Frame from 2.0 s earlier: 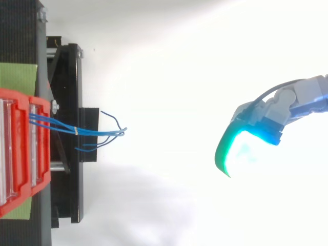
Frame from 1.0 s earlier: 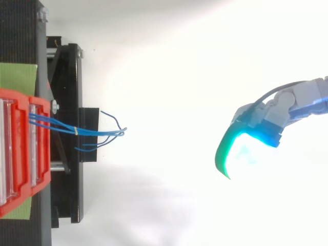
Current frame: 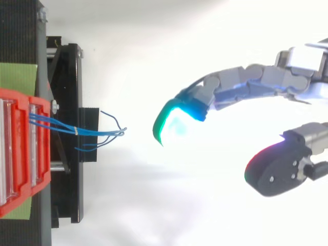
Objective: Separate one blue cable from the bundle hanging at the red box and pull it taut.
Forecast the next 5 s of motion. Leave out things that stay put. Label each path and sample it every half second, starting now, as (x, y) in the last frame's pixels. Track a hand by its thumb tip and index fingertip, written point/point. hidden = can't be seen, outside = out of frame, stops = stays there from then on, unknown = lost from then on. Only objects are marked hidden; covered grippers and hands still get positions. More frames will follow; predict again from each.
blue cable: (88, 130) (88, 130) (88, 130) (88, 130) (88, 130) (88, 130) (88, 130) (88, 130) (89, 131) (94, 138) (94, 141)
blue cable bundle: (87, 134) (87, 134) (87, 134) (87, 134) (87, 134) (87, 134) (87, 134) (87, 134) (88, 136) (94, 142) (95, 145)
robot hand: (242, 171)/(173, 145) (210, 136)/(154, 108) (187, 127)/(138, 99) (166, 132)/(125, 100) (138, 147)/(102, 121) (110, 163)/(80, 142) (104, 167)/(76, 151) (104, 155)/(76, 144) (107, 163)/(82, 144) (106, 171)/(89, 159) (104, 163)/(93, 165)

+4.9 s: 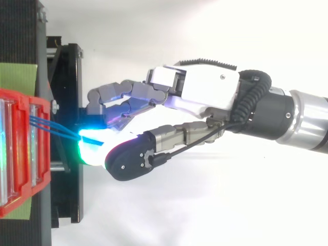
blue cable: (95, 140) (93, 144) (91, 148) (91, 151) (94, 152) (93, 154) (91, 156) (90, 158) (88, 161) (87, 163) (88, 165)
blue cable bundle: (95, 144) (93, 149) (92, 153) (92, 157) (93, 157) (93, 160) (91, 162) (89, 165) (88, 167) (86, 169) (87, 170)
robot hand: (104, 160)/(94, 164) (102, 171)/(92, 169) (101, 181)/(90, 173) (99, 184)/(91, 177) (95, 175)/(95, 178) (98, 181)/(97, 179) (102, 190)/(97, 181) (106, 200)/(98, 182) (103, 197)/(93, 182) (98, 192)/(87, 181) (98, 193)/(87, 182)

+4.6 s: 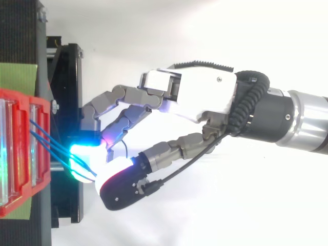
blue cable: (87, 164) (89, 165) (91, 166) (92, 168) (92, 170) (92, 172) stops
blue cable bundle: (86, 169) (87, 170) (88, 171) (89, 172) (89, 173) (90, 175) (89, 174) (89, 174) (87, 169) (84, 160) (85, 162)
robot hand: (97, 191)/(86, 181) (98, 193)/(87, 182) (100, 196)/(88, 183) (101, 199)/(90, 184) (103, 204)/(94, 187) (106, 209)/(99, 189) (103, 206)/(101, 189) (103, 207)/(102, 190) (103, 206)/(99, 192) (100, 202)/(96, 191) (99, 200)/(95, 191)

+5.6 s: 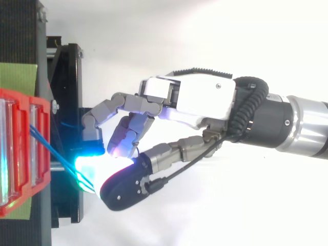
blue cable: (89, 173) (89, 174) (87, 173) (84, 171) (83, 165) (86, 160) (89, 154) (95, 143) (97, 143) (98, 141) (98, 138)
blue cable bundle: (83, 162) (83, 163) (80, 160) (78, 158) (75, 161) (76, 160) (78, 148) (84, 143) (84, 142) stops
robot hand: (96, 190)/(92, 192) (100, 203)/(93, 191) (99, 201)/(86, 190) (100, 197)/(84, 187) (95, 192)/(78, 190) (95, 192)/(78, 190) (99, 179)/(84, 176) (109, 161)/(98, 163) (112, 152)/(104, 162) (110, 145)/(108, 160) (105, 139)/(110, 158)

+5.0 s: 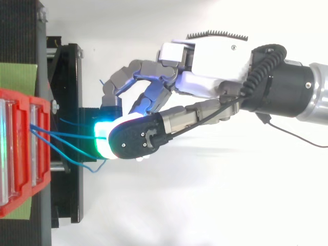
blue cable: (98, 138) (98, 143) (98, 145) (98, 148) (98, 152) stops
robot hand: (105, 139)/(110, 158) (110, 155)/(110, 164) (109, 159)/(110, 166) (109, 163)/(110, 169) (109, 168)/(111, 173) stops

